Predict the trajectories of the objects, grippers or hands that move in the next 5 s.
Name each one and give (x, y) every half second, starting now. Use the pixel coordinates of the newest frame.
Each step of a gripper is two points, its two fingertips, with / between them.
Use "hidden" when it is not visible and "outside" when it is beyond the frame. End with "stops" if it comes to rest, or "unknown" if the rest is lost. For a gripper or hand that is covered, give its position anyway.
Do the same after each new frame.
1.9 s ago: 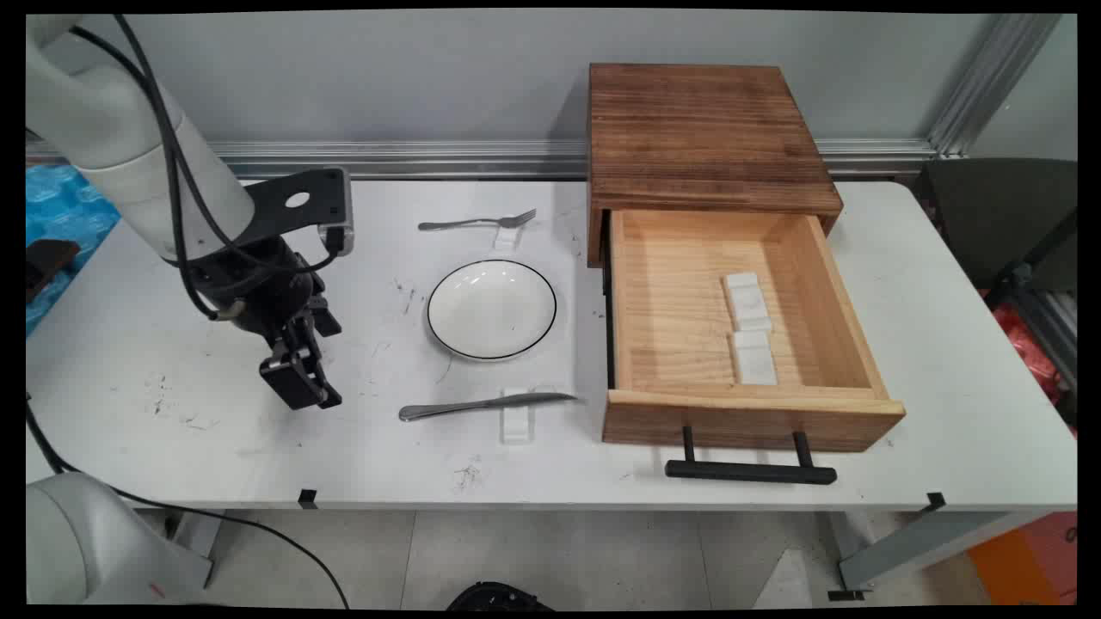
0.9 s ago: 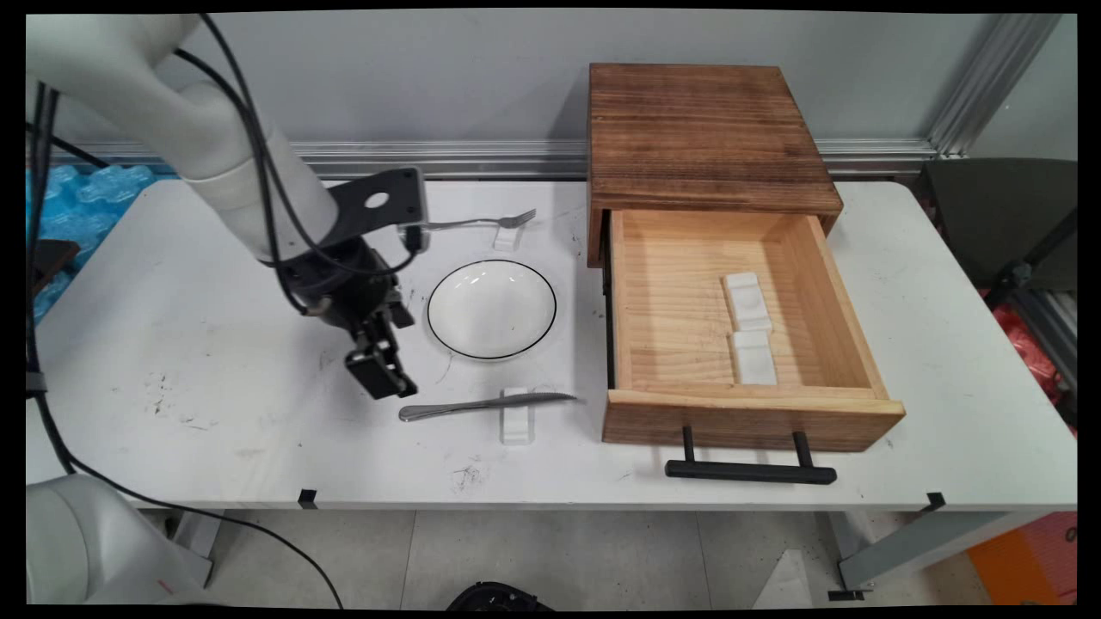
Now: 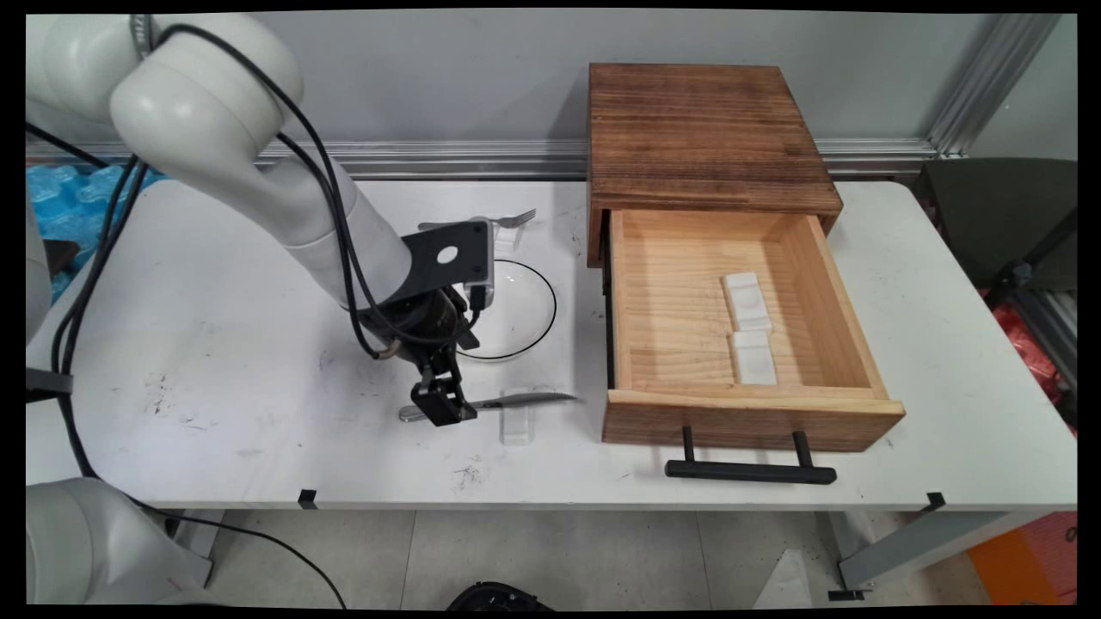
silver table knife: (489, 404) (489, 404) (489, 404) (489, 404) (489, 404) (489, 404) (489, 404) (487, 405) (484, 400) (481, 393) (470, 387)
black robot gripper: (468, 416)/(471, 344) (466, 432)/(467, 362) (459, 438)/(459, 370) (463, 436)/(463, 368) (470, 432)/(469, 371) (477, 430)/(476, 377) (483, 428)/(482, 383) (483, 411)/(482, 400) (481, 406)/(479, 396) (478, 400)/(476, 390) (466, 394)/(465, 383)

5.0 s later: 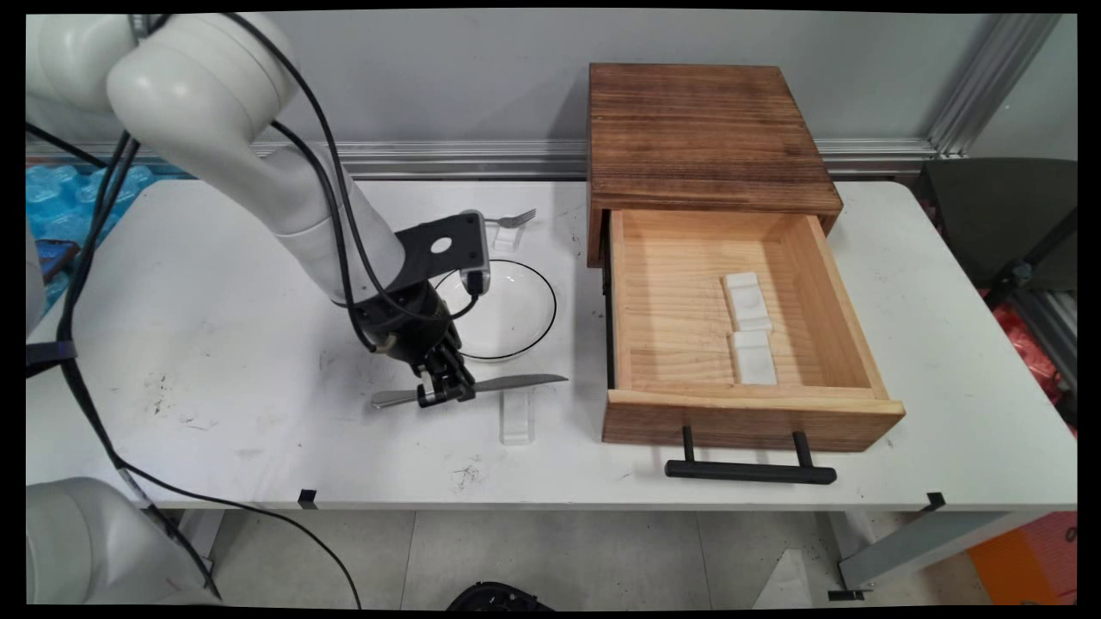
silver table knife: (470, 387) (476, 365) (481, 343) (490, 321) (534, 295) (594, 284) (659, 289) (714, 298) (746, 309) (753, 323) (749, 332)
black robot gripper: (466, 394)/(465, 383) (472, 372)/(470, 362) (478, 350)/(476, 340) (486, 328)/(484, 318) (530, 302)/(528, 292) (589, 291)/(588, 281) (653, 297)/(651, 286) (706, 306)/(704, 295) (735, 317)/(733, 306) (740, 332)/(739, 321) (736, 342)/(734, 332)

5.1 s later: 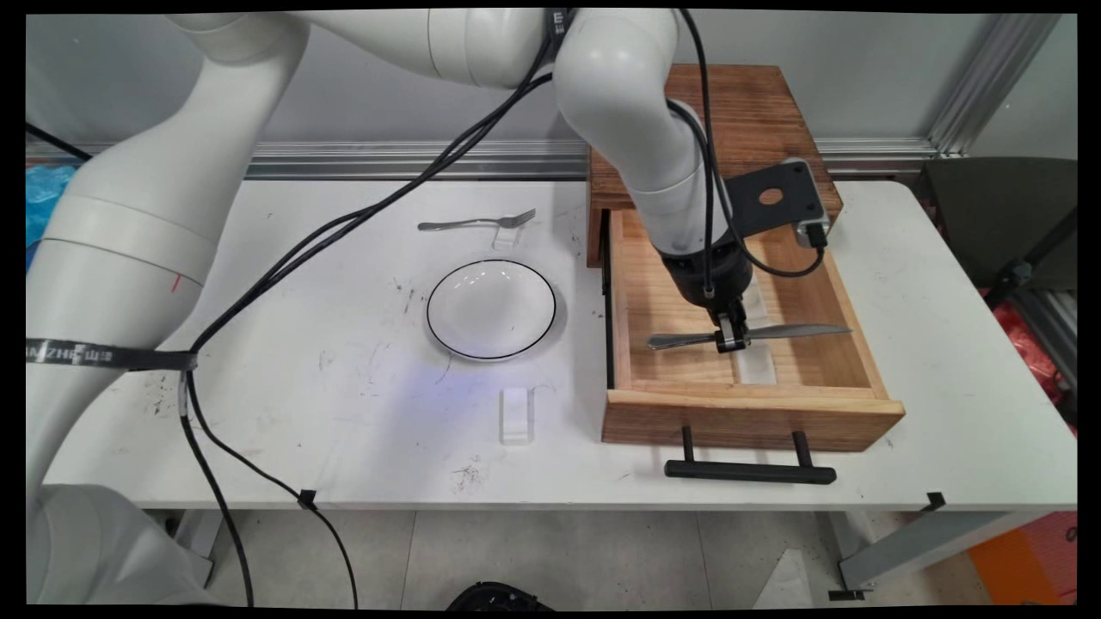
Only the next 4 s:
silver table knife: (748, 334) (741, 337) (733, 344) (735, 347) (736, 351) stops
black robot gripper: (735, 344)/(733, 334) (727, 348)/(726, 337) (721, 354)/(719, 344) (722, 357)/(720, 347) (723, 361)/(722, 351) (725, 364)/(723, 354) (727, 368)/(725, 354) (730, 372)/(726, 351) (732, 376)/(727, 347)

